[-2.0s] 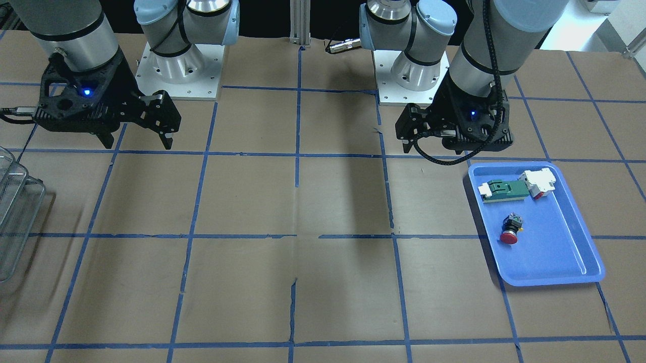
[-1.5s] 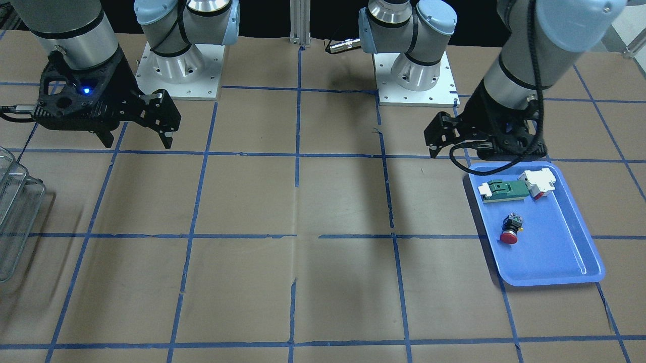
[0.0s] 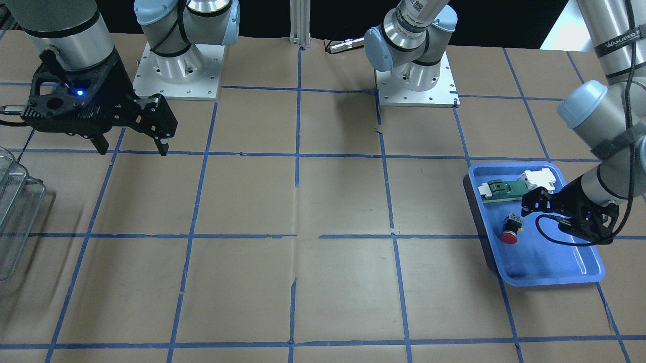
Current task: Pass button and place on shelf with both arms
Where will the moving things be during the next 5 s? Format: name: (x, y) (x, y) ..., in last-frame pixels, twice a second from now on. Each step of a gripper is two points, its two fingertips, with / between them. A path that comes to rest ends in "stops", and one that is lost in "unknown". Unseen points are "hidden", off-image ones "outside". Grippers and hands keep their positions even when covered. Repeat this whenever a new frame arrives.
red push button with black body: (511, 229) (511, 229) (511, 229) (511, 229) (511, 229) (512, 229) (520, 233) (466, 226) (412, 219) (353, 202) (285, 160)
robot's left gripper: (559, 227)/(522, 214) (539, 237)/(508, 217) (532, 234)/(502, 215) (528, 226)/(501, 210) (523, 228)/(498, 212) (517, 226)/(502, 216) (531, 233)/(517, 224) (515, 235)/(502, 221) (447, 230)/(437, 213) (354, 212)/(348, 192) (273, 169)/(273, 149)
robot's right gripper: (160, 152)/(103, 150) (162, 177)/(108, 175) (165, 174)/(112, 172) (166, 149)/(112, 147) (167, 150)/(113, 149) (184, 147)/(130, 159) (208, 137)/(160, 163) (232, 122)/(198, 164) (240, 115)/(225, 159) (238, 118)/(232, 159) (233, 112)/(226, 154)

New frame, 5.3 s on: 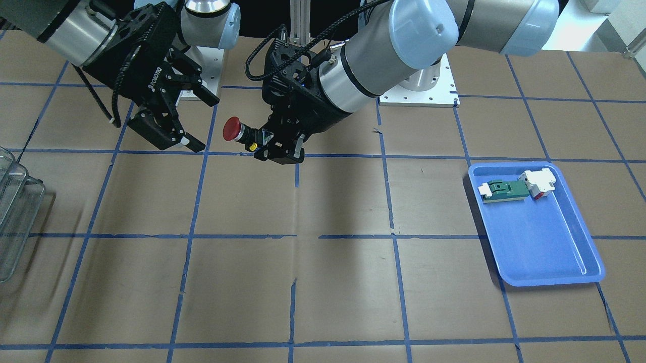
red push button with black body: (243, 135) (241, 127) (239, 120) (238, 112) (239, 105) (240, 103) (241, 102) (241, 103) (221, 117) (145, 150) (16, 178)
robot's left gripper: (258, 157)/(260, 138) (252, 153)/(255, 134) (251, 148)/(254, 129) (251, 137)/(254, 118) (252, 131)/(256, 113) (253, 126)/(257, 108) (254, 124)/(257, 106) (262, 131)/(266, 92) (312, 151)/(301, 107) (404, 167)/(374, 130) (454, 157)/(418, 126)
robot's right gripper: (219, 104)/(206, 147) (216, 97)/(200, 142) (235, 87)/(222, 131) (243, 85)/(232, 128) (246, 85)/(235, 125) (247, 92)/(240, 122) (246, 98)/(242, 116) (246, 98)/(242, 115) (241, 105)/(237, 122) (166, 148)/(157, 165) (29, 180)/(12, 195)

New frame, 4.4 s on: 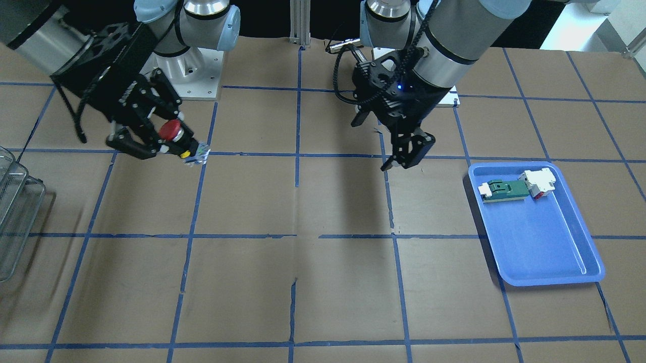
red push button with black body: (183, 141) (54, 169) hidden hidden hidden hidden hidden hidden hidden hidden hidden
robot's left gripper: (378, 166)/(352, 126) (442, 158)/(407, 126) (471, 156)/(432, 128) (477, 151)/(430, 134) (465, 150)/(417, 141) (461, 151)/(414, 150) (458, 152)/(411, 152) (461, 149)/(414, 150) stops
robot's right gripper: (200, 130)/(193, 147) (64, 179)/(50, 195) outside outside outside outside outside (112, 145)/(63, 173) (190, 127)/(138, 144) (183, 135)/(128, 139) (181, 137)/(127, 139)

